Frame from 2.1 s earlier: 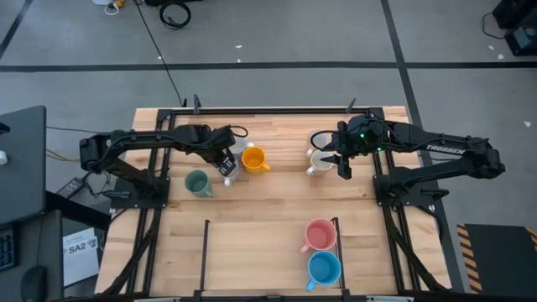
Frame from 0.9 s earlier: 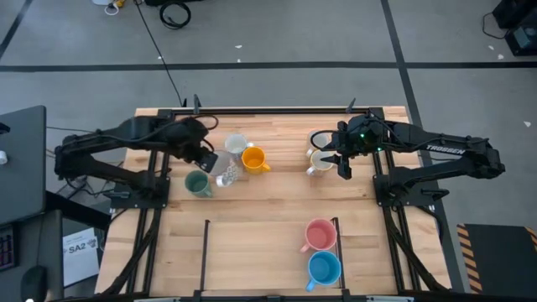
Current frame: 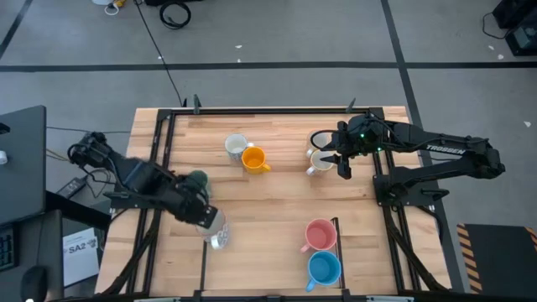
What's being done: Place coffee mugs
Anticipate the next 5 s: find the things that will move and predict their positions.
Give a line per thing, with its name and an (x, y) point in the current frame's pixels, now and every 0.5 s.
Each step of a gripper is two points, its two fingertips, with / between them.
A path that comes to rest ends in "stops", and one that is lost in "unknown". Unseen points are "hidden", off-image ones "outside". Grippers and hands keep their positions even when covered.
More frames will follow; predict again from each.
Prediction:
white mug with red rim: (215, 227) (216, 246) (216, 252) (216, 256) (217, 258) (217, 258) (215, 262) (217, 265) (221, 268) stops
robot's left gripper: (202, 220)/(204, 220) (204, 237)/(205, 238) (204, 243)/(205, 244) (204, 246)/(205, 246) (205, 247)/(207, 248) (205, 247)/(207, 248) (205, 248)/(209, 250) (205, 253)/(211, 256) (206, 261)/(211, 264) (203, 269)/(209, 272) (199, 266)/(203, 269)

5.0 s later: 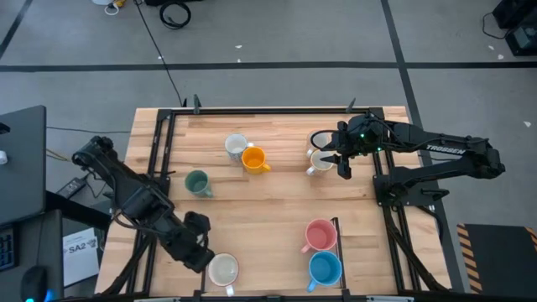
robot's left gripper: (199, 266)/(203, 269) (189, 204)/(193, 208) (192, 166)/(195, 171) (186, 156)/(189, 161) (189, 146)/(192, 150) (183, 148)/(187, 152) (183, 148)/(188, 151) (190, 158)/(194, 161) (192, 163)/(195, 167) (189, 167)/(192, 171) (190, 171)/(193, 175)

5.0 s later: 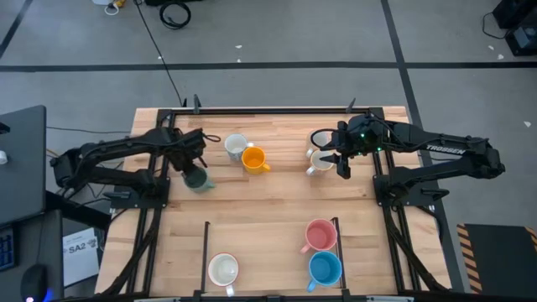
green mug: (198, 180) (199, 180) (200, 180) (208, 165) (226, 146) (249, 169) (263, 204) (263, 227) (262, 237) (268, 244) (274, 250)
robot's left gripper: (190, 171)/(193, 175) (190, 170)/(193, 174) (192, 170)/(193, 171) (202, 154)/(203, 155) (212, 134)/(212, 135) (242, 155)/(242, 156) (259, 191)/(259, 193) (258, 212)/(258, 214) (263, 217)/(263, 219) (270, 225)/(270, 227) (270, 231)/(270, 233)

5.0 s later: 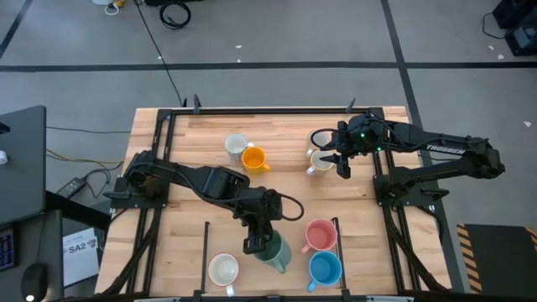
green mug: (274, 250) (274, 251) (276, 251) (279, 250) (282, 249) (282, 249) (282, 249) (283, 250) (285, 253) stops
robot's left gripper: (270, 231)/(270, 233) (272, 233)/(272, 235) (272, 233)/(272, 235) (274, 231)/(274, 236) (279, 231)/(280, 238) (277, 218)/(278, 225) (263, 214)/(263, 221) (271, 223)/(272, 231) (279, 228)/(279, 235) (280, 236)/(281, 244) (272, 221)/(274, 229)

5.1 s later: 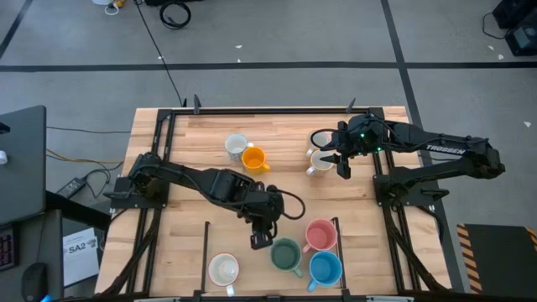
green mug: (286, 255) (288, 259) (290, 263) stops
robot's left gripper: (270, 220)/(271, 227) (277, 232)/(278, 240) (280, 238)/(281, 246) (279, 240)/(280, 248) (264, 203)/(264, 210) (242, 140)/(243, 146) (221, 109)/(225, 113) (222, 134)/(226, 136) (222, 136)/(225, 139) (220, 142)/(224, 145) (210, 150)/(214, 153)

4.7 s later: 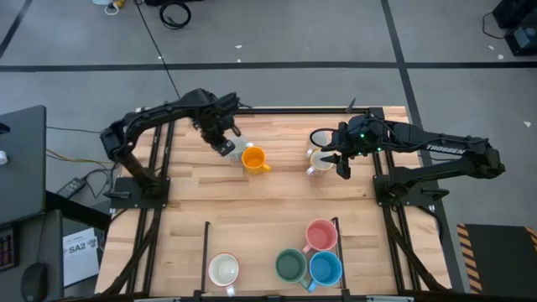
white mug with blue pattern: (237, 147) (237, 147) (237, 147) (237, 147) (237, 147) (236, 149) (235, 150) (230, 150) (222, 152) (222, 163) (220, 189)
yellow mug: (254, 159) (254, 159) (254, 159) (254, 159) (254, 159) (255, 162) (256, 168) stops
robot's left gripper: (217, 148)/(220, 152) (213, 144)/(217, 147) (222, 142)/(226, 143) (219, 141)/(227, 143) (223, 147)/(232, 148) (225, 150)/(231, 152) (224, 148)/(226, 149) (220, 146)/(221, 146) (213, 147)/(214, 148) (212, 152)/(213, 152) (213, 179)/(214, 180)

